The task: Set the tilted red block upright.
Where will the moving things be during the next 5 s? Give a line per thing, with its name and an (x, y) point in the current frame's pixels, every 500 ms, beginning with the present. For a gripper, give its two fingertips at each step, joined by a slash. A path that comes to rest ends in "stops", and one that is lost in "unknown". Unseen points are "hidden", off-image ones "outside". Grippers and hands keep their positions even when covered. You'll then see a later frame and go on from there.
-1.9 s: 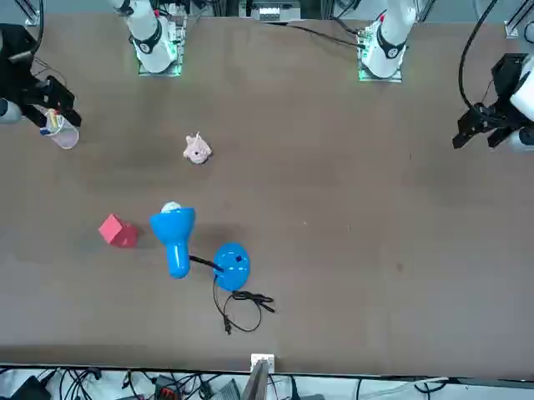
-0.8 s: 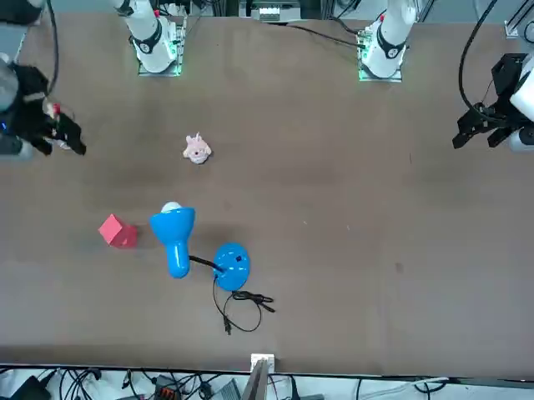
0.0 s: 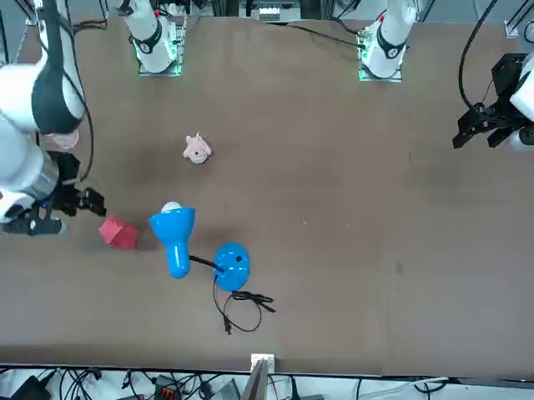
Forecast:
left gripper: (104, 215)/(74, 215) (105, 227)/(77, 227) (112, 224)/(88, 232) (118, 224)/(101, 237) (120, 224)/(108, 240) (121, 223)/(110, 240) (123, 222)/(112, 240) (123, 222)/(112, 240) (124, 222)/(113, 241) stops

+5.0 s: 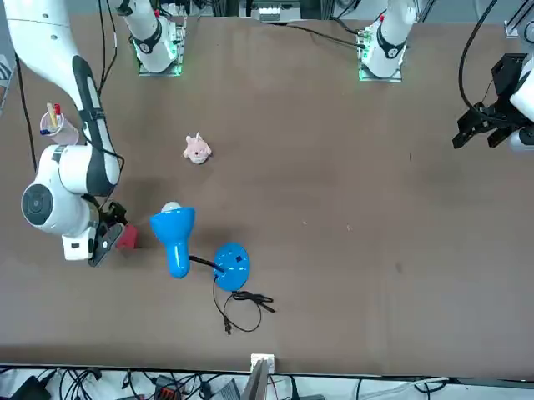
left gripper: (127, 223)/(117, 242) (125, 226)/(114, 242) (122, 229)/(104, 240) (119, 231)/(97, 238) (116, 233)/(92, 235) (116, 235)/(91, 234) (118, 236)/(95, 233) (121, 237)/(98, 233) (124, 237)/(102, 233) stops

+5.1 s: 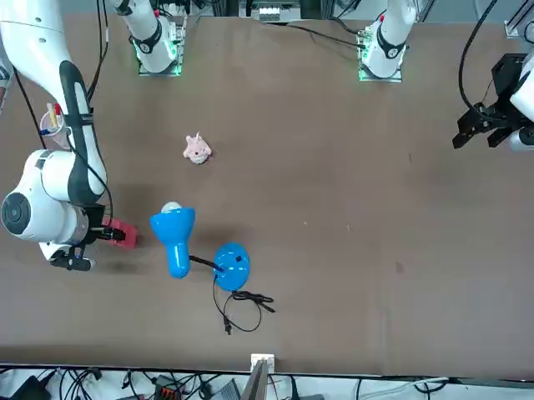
left gripper: (125, 238)/(105, 233) (125, 238)/(105, 233) (127, 237)/(106, 233) (127, 237)/(106, 233) (128, 238)/(107, 233) (128, 237)/(106, 233) (126, 237)/(103, 233) (118, 236)/(93, 233) (101, 227)/(73, 228) (90, 203)/(60, 208) (87, 170)/(54, 177)

